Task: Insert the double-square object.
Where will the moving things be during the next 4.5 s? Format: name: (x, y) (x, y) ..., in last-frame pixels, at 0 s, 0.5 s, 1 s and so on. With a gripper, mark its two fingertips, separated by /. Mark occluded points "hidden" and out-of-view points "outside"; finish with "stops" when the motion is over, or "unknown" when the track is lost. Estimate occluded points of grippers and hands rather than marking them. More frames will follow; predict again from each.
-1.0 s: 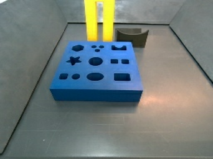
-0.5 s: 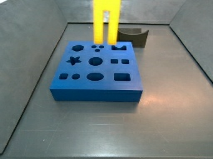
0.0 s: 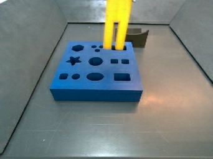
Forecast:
yellow two-pronged double-square peg: (117, 16) (126, 23) (131, 31) (128, 33) (126, 34) (127, 39) (128, 42) (128, 44) (128, 45) (125, 52)
gripper: (127, 0)/outside (136, 10)/(120, 9) (142, 20)/(127, 19) (138, 22)/(123, 20) (135, 23)/(120, 22) (136, 26)/(122, 25) (138, 33)/(124, 31) (137, 33)/(123, 31) (137, 34)/(123, 33) (133, 42)/(119, 41)

